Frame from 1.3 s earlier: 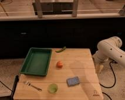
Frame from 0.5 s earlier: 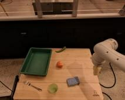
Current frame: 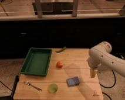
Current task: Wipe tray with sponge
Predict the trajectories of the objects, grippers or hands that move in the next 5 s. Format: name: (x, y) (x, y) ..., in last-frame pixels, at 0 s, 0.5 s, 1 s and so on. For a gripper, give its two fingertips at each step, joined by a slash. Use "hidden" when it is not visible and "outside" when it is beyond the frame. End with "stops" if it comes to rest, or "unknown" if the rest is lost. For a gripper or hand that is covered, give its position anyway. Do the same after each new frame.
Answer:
robot's right gripper: (92, 78)/(87, 63) (87, 80)/(82, 66) (84, 82)/(79, 67) (82, 84)/(78, 69) (80, 85)/(77, 71) (79, 86)/(77, 72) (78, 87)/(76, 73) (77, 88)/(76, 74) (77, 88)/(75, 74) (76, 89)/(75, 75) (76, 89)/(75, 76)

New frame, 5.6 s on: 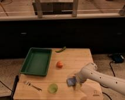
blue sponge: (73, 81) (73, 81) (73, 81) (72, 82) (72, 83) (72, 83) (72, 81) (69, 78) (65, 74) (62, 69) (59, 67)
robot's right gripper: (76, 90)/(75, 76) (76, 90)/(75, 77) (76, 90)/(75, 77) (76, 89)/(75, 79) (76, 86)/(76, 82) (76, 83)/(76, 82) (75, 81)/(75, 80) (73, 76)/(73, 76) (68, 73)/(68, 72) (65, 69)/(65, 68) (63, 66)/(63, 65)

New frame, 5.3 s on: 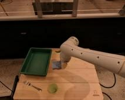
blue sponge: (58, 65) (55, 62) (53, 60) (50, 58) (46, 57) (44, 57) (43, 58) (41, 58) (40, 59) (39, 60) (38, 61)
robot's right gripper: (62, 64)/(62, 64) (58, 61)/(58, 60) (56, 59)/(55, 58) (53, 57)/(53, 56) (50, 56)/(49, 55) (48, 56)/(48, 56) (46, 57)/(46, 56) (45, 58)/(44, 57) (43, 58)/(43, 58) (41, 59)/(41, 58) (41, 59)/(40, 59)

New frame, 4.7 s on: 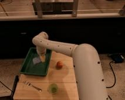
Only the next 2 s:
blue sponge: (38, 60) (37, 61) (37, 61) (36, 62) (36, 63)
robot's right gripper: (41, 59)/(41, 58) (40, 60)/(40, 59) (40, 60)/(40, 59) (40, 61)/(40, 60) (39, 61)/(39, 61)

